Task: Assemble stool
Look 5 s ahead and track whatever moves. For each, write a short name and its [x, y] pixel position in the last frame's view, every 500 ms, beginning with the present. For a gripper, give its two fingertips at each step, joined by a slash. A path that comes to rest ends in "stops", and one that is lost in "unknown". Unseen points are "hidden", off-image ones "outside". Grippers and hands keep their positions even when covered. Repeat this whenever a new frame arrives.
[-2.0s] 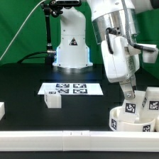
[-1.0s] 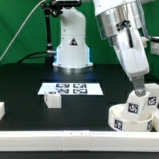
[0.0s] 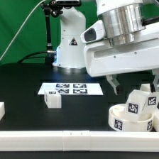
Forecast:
round white stool seat: [131, 119] [131, 119] [131, 119] [131, 119] [130, 119] [128, 119] [128, 120] [129, 120] [131, 120] stops
white stool leg: [135, 107] [135, 107] [135, 107] [135, 107] [135, 107] [133, 107] [133, 108] [134, 108] [135, 108] [128, 108] [126, 109]
white stool leg: [149, 100] [149, 100] [149, 100] [149, 100] [149, 99] [146, 100] [146, 100] [146, 100] [146, 99] [150, 101] [150, 103]
gripper: [123, 93]/[152, 91] [126, 96]/[157, 90] [126, 97]/[152, 91] [126, 98]/[144, 92] [124, 100]/[137, 94] [130, 100]/[137, 96] [127, 100]/[135, 97] [125, 100]/[139, 97] [128, 99]/[145, 98] [122, 98]/[138, 98] [107, 85]/[138, 84]

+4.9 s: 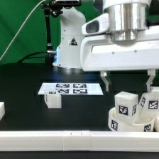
gripper: [113, 91]/[143, 91] [65, 78]/[95, 77] [60, 88]/[91, 87] [39, 96]/[68, 96] [32, 99]/[59, 100] [39, 101]/[65, 101] [42, 97]/[68, 95] [41, 99]/[67, 95] [37, 99]/[63, 95] [36, 98]/[62, 96] [40, 97]/[64, 98]

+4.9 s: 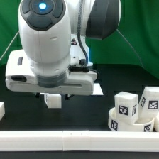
white stool leg: [53, 98] [53, 98] [53, 98] [53, 99] [53, 99] [60, 90] [67, 81] [72, 73] [73, 78] [74, 81] [77, 83]
gripper: [40, 96]/[64, 98] [41, 98]/[65, 97] [40, 102]/[64, 100] [42, 103]/[64, 102] [47, 103]/[59, 102] [56, 90]/[69, 89] [56, 91]/[69, 90] [65, 76]/[79, 75] [64, 79]/[78, 78] [67, 76]/[81, 75] [68, 71]/[83, 72]

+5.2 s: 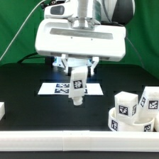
round white stool seat: [131, 121] [131, 121] [131, 121] [131, 121] [131, 121] [131, 121] [131, 121] [129, 121] [127, 120] [125, 120] [125, 119]
white stool leg: [126, 109] [126, 109] [126, 109] [126, 109] [126, 109] [126, 108] [125, 108] [125, 109] [124, 108] [123, 108] [122, 107]
white stool leg: [150, 103] [150, 103] [150, 103] [150, 103] [150, 103] [150, 103] [149, 102] [148, 102] [146, 101] [144, 101] [144, 100]
white stool leg: [78, 84] [100, 83] [119, 82] [126, 82] [127, 84] [126, 88] [125, 88] [122, 89] [120, 91] [118, 93] [119, 94]
gripper: [72, 75]/[86, 76] [93, 75]/[107, 76] [110, 73]/[125, 74] [124, 73]/[137, 74] [124, 74]/[136, 76] [123, 79]/[135, 81] [123, 80]/[135, 81] [120, 80]/[132, 82] [117, 83]/[130, 85] [114, 86]/[126, 87] [111, 84]/[133, 86]

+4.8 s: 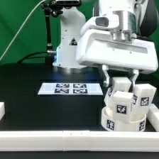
round white stool seat: [124, 119] [127, 118] [127, 118] [127, 118] [127, 118] [127, 118] [127, 118] [127, 118] stops
white stool leg: [143, 100] [145, 101] stops
white stool leg: [117, 94] [121, 94] stops
gripper: [113, 86]/[126, 87] [113, 79]/[137, 80] [116, 72]/[141, 72] [114, 74]/[139, 73] [116, 74]/[141, 71] [114, 77]/[135, 74] [119, 78]/[130, 74] [122, 82]/[122, 77] [120, 84]/[120, 81] [118, 84]/[119, 81] [116, 84]/[122, 82]

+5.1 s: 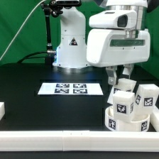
round white stool seat: [127, 119] [129, 119] [131, 119] [131, 119] [131, 119] [130, 118] stops
white stool leg: [124, 107] [124, 107] [124, 106] [120, 105] [117, 104] [114, 100] [113, 98] stops
white stool leg: [146, 100] [147, 101] [150, 102] [150, 104] [148, 105] [144, 105] [142, 105] stops
white stool leg: [121, 94] [123, 94] [125, 95] [126, 94] [128, 94] [131, 93] [132, 93] stops
gripper: [115, 84]/[123, 82] [115, 83]/[128, 83] [118, 83]/[133, 83] [121, 82]/[135, 84] [126, 82]/[137, 84] [133, 81]/[139, 84] [136, 81]/[140, 85] [139, 73]/[149, 79] [134, 76]/[152, 80] [131, 77]/[158, 78] [132, 73]/outside

